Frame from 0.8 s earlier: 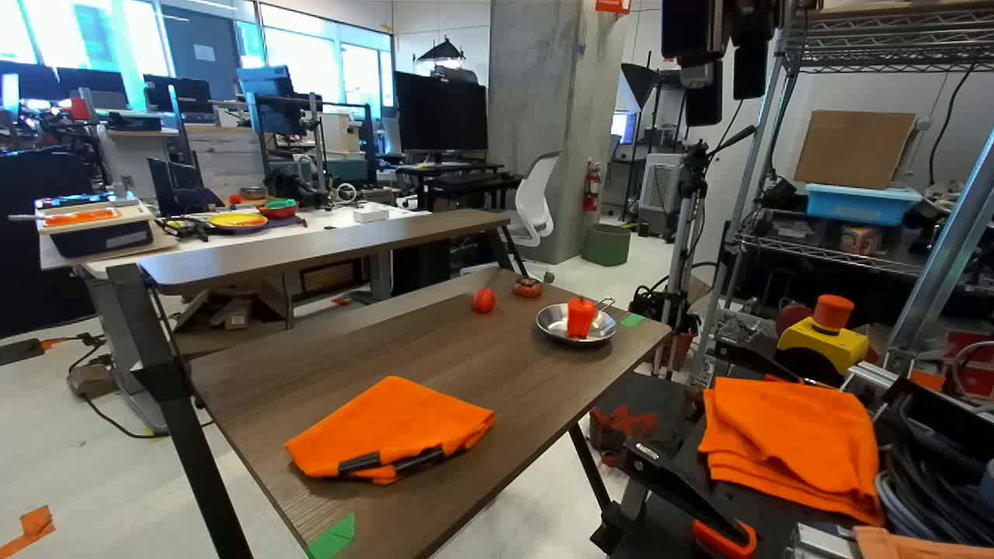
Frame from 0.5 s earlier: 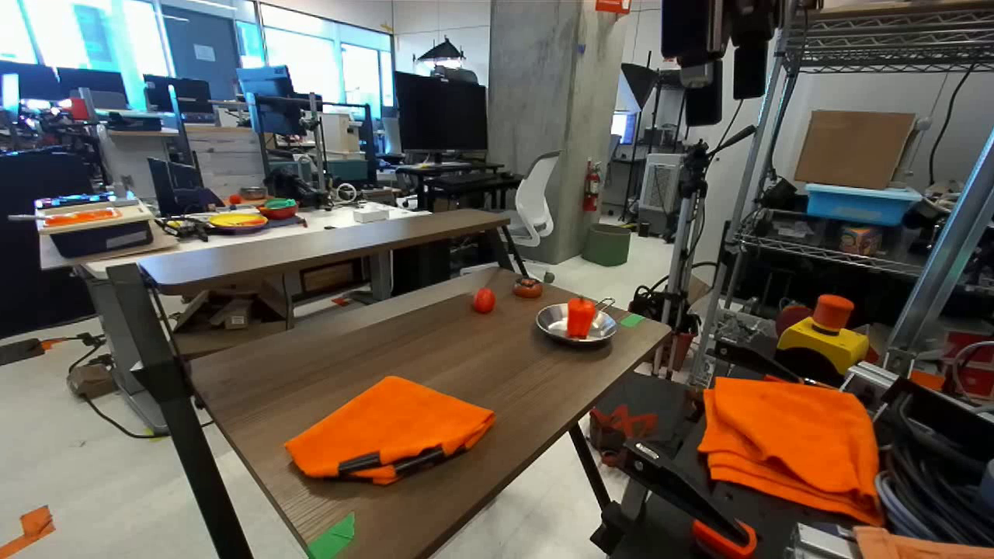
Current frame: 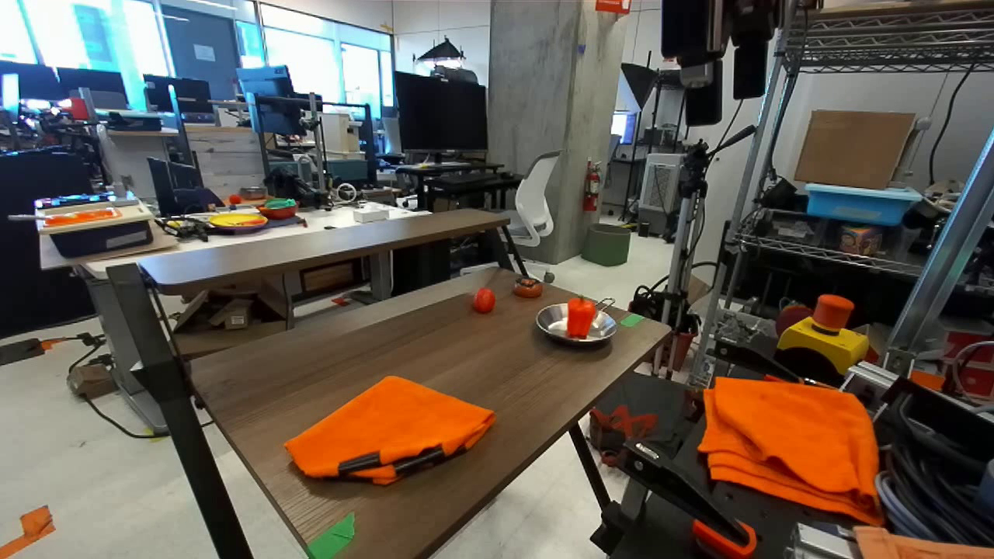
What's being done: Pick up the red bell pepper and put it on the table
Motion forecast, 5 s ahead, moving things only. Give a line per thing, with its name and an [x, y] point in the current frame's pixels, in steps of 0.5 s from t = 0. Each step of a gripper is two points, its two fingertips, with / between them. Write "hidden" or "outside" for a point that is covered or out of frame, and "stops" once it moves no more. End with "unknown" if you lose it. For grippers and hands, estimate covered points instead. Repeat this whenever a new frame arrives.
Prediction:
red bell pepper: [579, 318] [579, 318] [579, 318] [579, 318] [579, 318] [579, 318] [579, 318] [577, 317] [540, 275] [494, 222] [429, 202]
gripper: [747, 96]/[706, 121] [760, 93]/[717, 109] [763, 102]/[725, 104] [713, 143]/[672, 139] [645, 201]/[602, 196] [608, 250]/[563, 248] [598, 286]/[553, 286] [594, 313]/[556, 315] [582, 308]/[555, 310] [514, 230]/[484, 228] [444, 209]/[411, 204]

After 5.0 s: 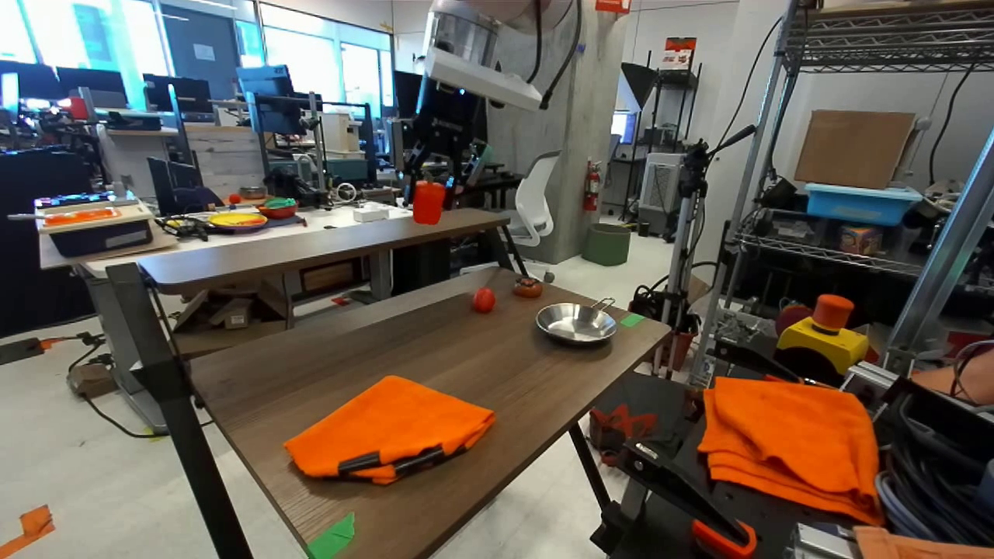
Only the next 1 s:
red bell pepper: [429, 202] [414, 265] [424, 302]
gripper: [444, 209]/[411, 204] [430, 267]/[397, 266] [442, 307]/[412, 310]

